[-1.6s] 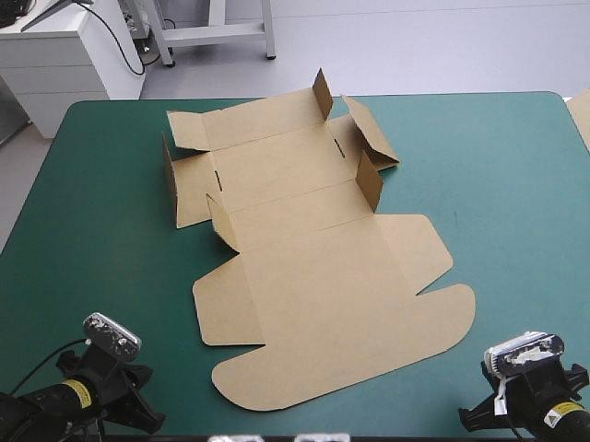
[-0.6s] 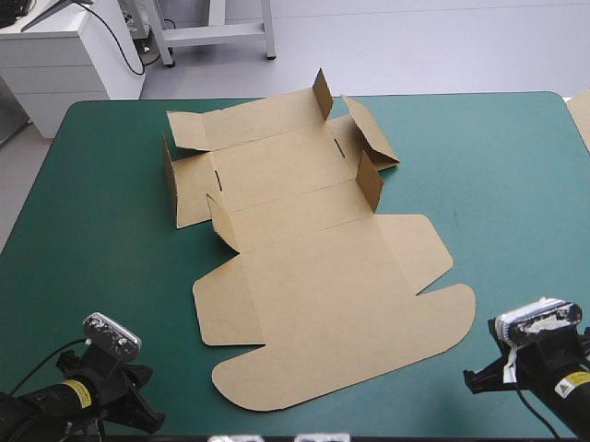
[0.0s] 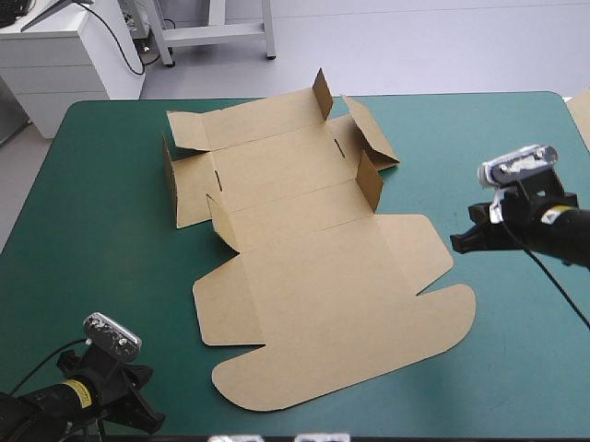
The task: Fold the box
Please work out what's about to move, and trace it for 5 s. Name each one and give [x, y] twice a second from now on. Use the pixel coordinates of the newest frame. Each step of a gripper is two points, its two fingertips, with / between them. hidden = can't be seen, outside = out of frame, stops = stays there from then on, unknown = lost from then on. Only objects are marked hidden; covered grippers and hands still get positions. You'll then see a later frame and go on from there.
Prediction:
brown cardboard box: [315, 247] [315, 247] [315, 247] [315, 247] [315, 247] [321, 255] [322, 261] [317, 267] stops
right gripper: [469, 215]/[473, 206] [426, 185]/[430, 175] [382, 156]/[387, 144] [355, 168]/[372, 157] [359, 183]/[374, 175] [362, 186]/[370, 182] [339, 180]/[341, 175] [312, 185]/[312, 179] [308, 184]/[308, 174] [312, 180]/[312, 164] [324, 176]/[324, 154]

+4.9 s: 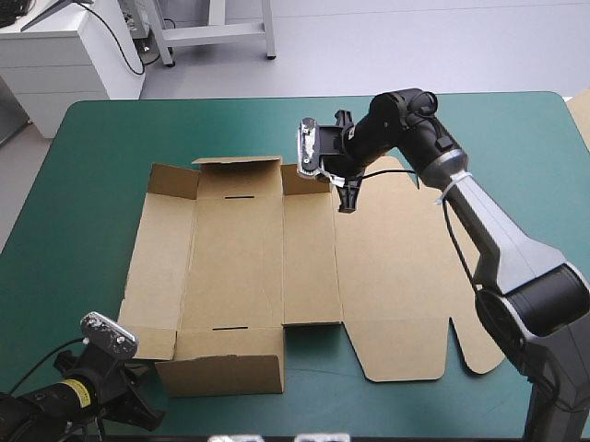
left gripper: [145, 366]/[149, 370] [133, 348]/[138, 354] [122, 331]/[127, 337] [118, 287]/[123, 293] [153, 265]/[157, 270] [141, 255]/[145, 260] [97, 250]/[99, 257] [74, 256]/[72, 266] [95, 259]/[80, 277] [138, 270]/[123, 286] [154, 282]/[138, 296]
right gripper: [316, 177]/[316, 155] [379, 169]/[383, 148] [441, 161]/[450, 140] [452, 232]/[459, 220] [498, 291]/[504, 279] [537, 310]/[541, 298] [535, 312]/[539, 300] [532, 310]/[536, 298] [529, 306]/[533, 294] [527, 305]/[531, 293] [524, 305]/[527, 293]

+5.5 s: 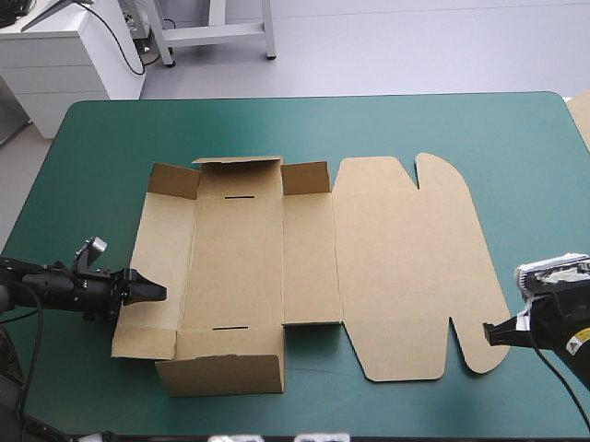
brown cardboard box: [315, 270] [317, 270] [323, 268] [333, 264] [369, 252] [394, 286] [368, 295] [356, 291] [354, 292] stops
left gripper: [166, 294]/[157, 303] [163, 305]/[161, 308] [176, 290]/[174, 294] [186, 254]/[183, 257] [220, 188]/[219, 193] [266, 178]/[267, 183] [277, 168]/[278, 174] [282, 163]/[282, 170] [284, 165]/[284, 172] [284, 173]/[284, 180] [282, 176]/[282, 182]
right gripper: [524, 305]/[527, 293] [524, 305]/[527, 293] [523, 306]/[527, 294] [523, 308]/[526, 296] [524, 305]/[528, 293] [534, 285]/[538, 272] [542, 230]/[545, 215] [513, 173]/[517, 157] [488, 141]/[491, 127] [470, 143]/[472, 132] [453, 153]/[456, 143]

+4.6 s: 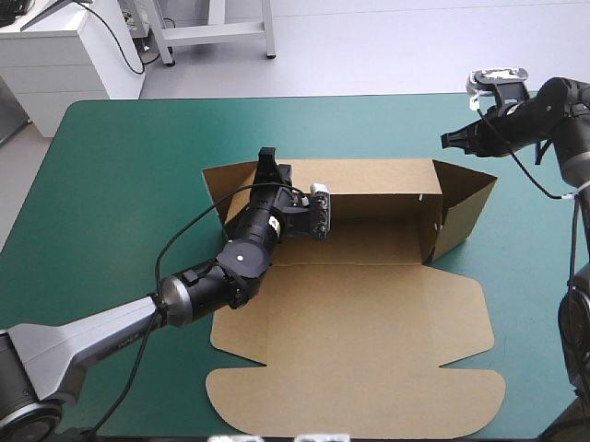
brown cardboard box: [353, 296] [350, 295] [347, 294] [346, 294] [345, 294] [340, 296] [315, 301] [316, 301] [314, 299] [311, 296] [309, 294]
left gripper: [283, 176]/[283, 182] [281, 176]/[281, 182] [279, 176]/[279, 182] [279, 176]/[279, 182] [279, 176]/[279, 182] [279, 176]/[279, 182] [278, 176]/[278, 182] [278, 176]/[278, 182] [266, 176]/[266, 183] [252, 176]/[252, 183] [239, 177]/[239, 183]
right gripper: [465, 146]/[467, 135] [449, 155]/[451, 146] [435, 167]/[437, 160] [434, 192]/[435, 185] [433, 218]/[434, 210] [425, 231]/[425, 224] [416, 253]/[416, 245] [413, 260]/[429, 239] [403, 251]/[419, 231] [392, 243]/[409, 224] [381, 234]/[399, 217]

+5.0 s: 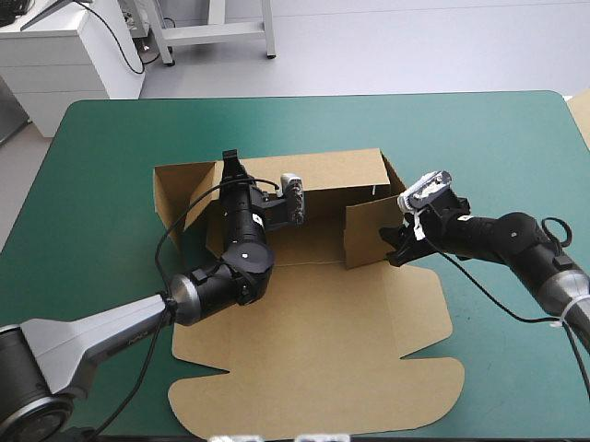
brown cardboard box: [309, 294] [309, 292] [309, 291] [309, 290] [312, 293] [323, 299] [323, 299] [323, 299] [342, 300] [368, 302] [364, 293]
left gripper: [239, 177]/[239, 183] [236, 177]/[236, 183] [232, 177]/[232, 183] [234, 176]/[235, 185] [270, 175]/[270, 201] [315, 196]/[310, 226] [326, 189]/[325, 205] [188, 138]/[191, 146] [128, 121]/[131, 127] [105, 119]/[108, 125] [104, 119]/[108, 125]
right gripper: [381, 234]/[398, 216] [377, 225]/[391, 211] [374, 215]/[383, 205] [372, 207]/[377, 200] [372, 205]/[378, 199] [372, 205]/[377, 199] [372, 205]/[377, 199] [372, 205]/[377, 199] [387, 200]/[393, 194] [407, 193]/[413, 188] [395, 173]/[404, 167]

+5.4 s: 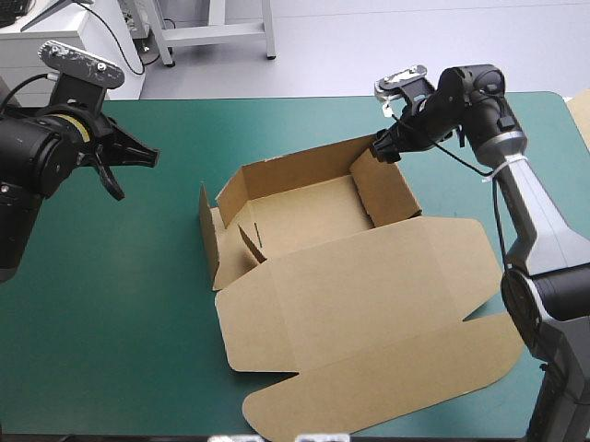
brown cardboard box: [355, 283] [355, 284] [355, 283] [359, 275] [380, 242] [400, 209] [432, 175] [431, 174] [438, 184] [435, 185] [432, 185]
left gripper: [109, 120]/[112, 125] [109, 118]/[113, 123] [110, 116]/[114, 122] [112, 118]/[115, 124] [113, 124]/[117, 129] [114, 129]/[118, 135] [122, 134]/[126, 140] [169, 134]/[173, 139] [235, 140]/[238, 146] [261, 132]/[263, 138] [287, 124]/[288, 131]
right gripper: [378, 153]/[390, 146] [377, 154]/[396, 146] [378, 188]/[399, 180] [395, 185]/[402, 181] [431, 149]/[438, 145] [467, 113]/[475, 109] [519, 76]/[526, 72] [521, 77]/[528, 73] [518, 86]/[526, 83] [508, 86]/[515, 82] [498, 85]/[505, 82]

